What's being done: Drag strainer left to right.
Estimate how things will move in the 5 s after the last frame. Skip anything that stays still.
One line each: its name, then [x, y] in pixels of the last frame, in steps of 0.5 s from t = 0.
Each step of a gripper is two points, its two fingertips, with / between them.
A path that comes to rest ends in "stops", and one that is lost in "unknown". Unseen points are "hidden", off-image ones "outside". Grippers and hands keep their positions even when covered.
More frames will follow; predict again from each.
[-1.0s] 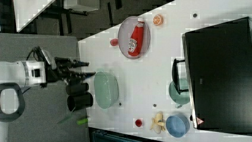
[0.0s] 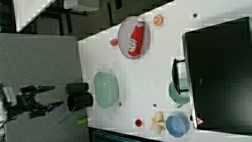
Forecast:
green oval strainer: [106, 90] [106, 90] [106, 90] [106, 90] [107, 90] [110, 89] [116, 87] [124, 85] [132, 83] [140, 82] [145, 82]
robot gripper: [55, 87]/[63, 102] [72, 84]/[77, 98] [88, 82]/[91, 95] [103, 81]/[105, 95] [111, 82]/[112, 96] [114, 81]/[115, 96] [121, 79]/[122, 96] [130, 77]/[130, 94] [139, 74]/[139, 91] [149, 71]/[149, 89] [154, 72]/[155, 89]

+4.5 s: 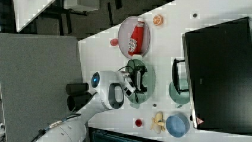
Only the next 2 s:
green oval strainer: [140, 82] [145, 82] [150, 82] stops
robot gripper: [149, 71]/[148, 89] [154, 72]/[155, 89] [159, 72]/[161, 89] [135, 70]/[139, 88] [106, 67]/[112, 86]

